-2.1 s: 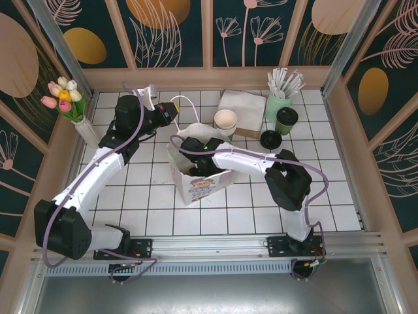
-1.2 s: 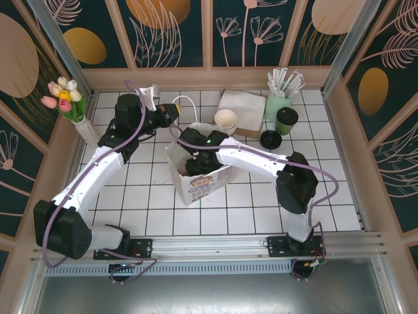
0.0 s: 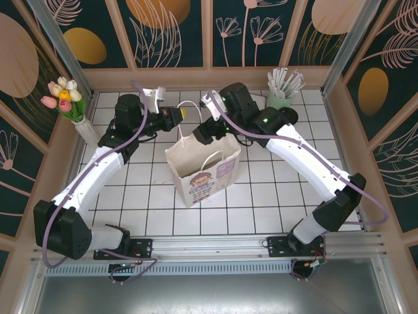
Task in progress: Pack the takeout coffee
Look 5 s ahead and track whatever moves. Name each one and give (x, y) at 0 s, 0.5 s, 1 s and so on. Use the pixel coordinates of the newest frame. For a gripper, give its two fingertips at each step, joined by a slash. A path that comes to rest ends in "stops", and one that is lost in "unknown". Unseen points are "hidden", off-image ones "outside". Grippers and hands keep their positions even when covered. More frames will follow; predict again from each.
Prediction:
printed white paper bag: (202, 166) (202, 166) (203, 165) (203, 161) (201, 153) (199, 148) (197, 150) (199, 147) (201, 147) stops
brown cardboard cup carrier: (202, 178) (202, 178) (202, 178) hidden hidden (201, 160) (196, 162) (198, 159) (201, 159) stops
robot's left gripper: (184, 112)/(185, 112) (187, 112)/(188, 112) (189, 113)/(189, 113) (191, 108)/(191, 108) (181, 99)/(191, 103) (123, 103)/(147, 93) (123, 134)/(145, 121) (146, 166)/(162, 151) (152, 165)/(167, 150) (150, 163)/(165, 148) (145, 156)/(160, 141)
robot's right gripper: (197, 131)/(214, 116) (204, 136)/(212, 116) (201, 137)/(204, 122) (204, 134)/(204, 131) (212, 136)/(212, 136) (216, 136)/(217, 136) (217, 141)/(218, 141) (219, 142)/(221, 142) (214, 140)/(220, 139) (212, 130)/(239, 127) (275, 115)/(301, 124)

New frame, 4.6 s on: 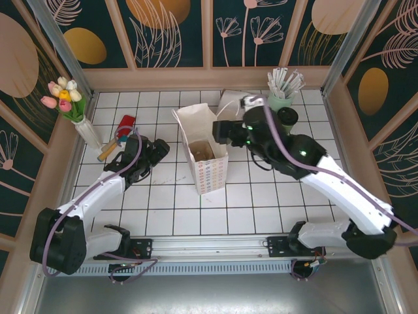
green coffee cup with black lid: (286, 121) (286, 121) (286, 121) (286, 121) (285, 121) (286, 124) (289, 132) (292, 140) (279, 152) (258, 163) (245, 170)
robot's left gripper: (149, 163)/(164, 147) (143, 153)/(158, 138) (140, 152)/(154, 136) (141, 152)/(154, 135) (136, 152)/(150, 136) (133, 151)/(148, 136) (132, 153)/(147, 139) (133, 150)/(149, 137) (133, 153)/(148, 139) (134, 148)/(150, 134) (131, 148)/(145, 133)
robot's right gripper: (219, 124)/(247, 122) (283, 117)/(307, 128) (283, 127)/(305, 133) (280, 120)/(301, 124) (279, 113)/(299, 117) (279, 114)/(297, 118) (283, 115)/(299, 119) (289, 128)/(304, 134) (275, 147)/(291, 152) (252, 158)/(267, 159) (239, 165)/(254, 165)

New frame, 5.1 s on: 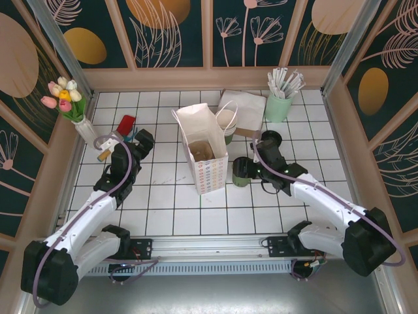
green coffee cup with black lid: (242, 171) (244, 181) (246, 182) (248, 183) stops
robot's left gripper: (130, 149)/(144, 133) (131, 151)/(144, 134) (131, 150)/(144, 134) (136, 149)/(151, 135) stops
robot's right gripper: (236, 167)/(253, 167) (238, 176)/(255, 177) (241, 177)/(261, 179) (242, 178)/(266, 180) (243, 176)/(268, 181) (240, 178)/(264, 180) (239, 180)/(263, 182) stops

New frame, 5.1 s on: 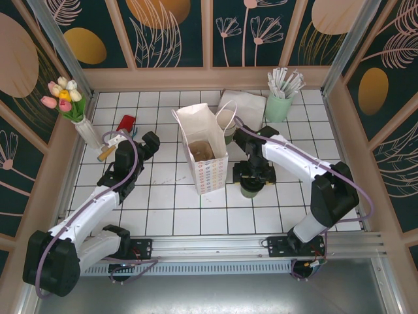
green coffee cup with black lid: (251, 184) (252, 184) (254, 181) (258, 173) (257, 171) (256, 171) (255, 171) (246, 161) (235, 147) (223, 133) (211, 134)
robot's left gripper: (135, 149)/(152, 135) (135, 149)/(152, 135) (135, 149)/(152, 135) (135, 114)/(154, 104) (161, 79)/(179, 90) (189, 96)/(197, 110) (191, 102)/(196, 113) (191, 107)/(192, 108) (192, 106)/(192, 107) (194, 107)/(194, 108) (195, 109)/(196, 109)
robot's right gripper: (241, 183)/(265, 183) (242, 184)/(266, 184) (245, 183)/(265, 183) (248, 171)/(270, 172) (247, 171)/(269, 172) (246, 170)/(268, 171) (246, 170)/(268, 171) (243, 161)/(265, 163) (246, 143)/(268, 146) (218, 135)/(240, 136) (199, 133)/(222, 132)

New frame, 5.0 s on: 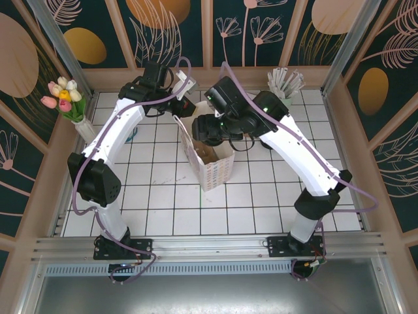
printed white paper bag: (206, 145) (207, 148) (207, 148) (207, 149) (208, 150) (208, 155) (207, 157) (207, 163) (208, 162) (201, 155) (199, 153)
green coffee cup with black lid: (211, 134) (210, 139) (211, 142) (211, 148) (211, 153) (212, 161) (209, 161) (212, 165) stops
brown cardboard cup carrier: (206, 155) (207, 158) (207, 158) (207, 159) (208, 159) (206, 161) (204, 164) (206, 169) (208, 168) (198, 161) (197, 158)
robot's left gripper: (195, 109)/(196, 109) (196, 111)/(196, 112) (195, 112)/(196, 112) (196, 112)/(196, 112) (195, 111)/(196, 111) (192, 121)/(192, 121) (187, 123)/(188, 124) (183, 130)/(183, 130) (182, 131)/(183, 131) (175, 125)/(175, 125) (171, 126)/(172, 126)
robot's right gripper: (199, 133)/(222, 132) (198, 140)/(221, 138) (202, 144)/(224, 141) (198, 150)/(219, 145) (197, 154)/(218, 149) (204, 164)/(225, 158) (199, 165)/(218, 157) (203, 171)/(220, 159) (202, 173)/(217, 159) stops

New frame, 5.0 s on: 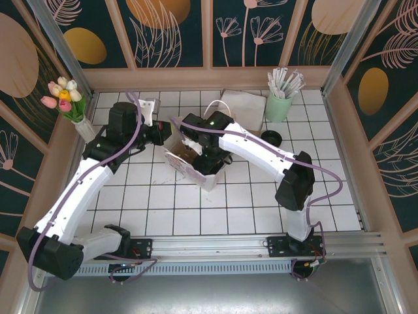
robot's right gripper: (205, 174)/(218, 159) (207, 173)/(220, 157) (208, 174)/(221, 158) (207, 173)/(220, 158) (207, 173)/(220, 157) (204, 170)/(217, 155) (202, 168)/(215, 153) stops

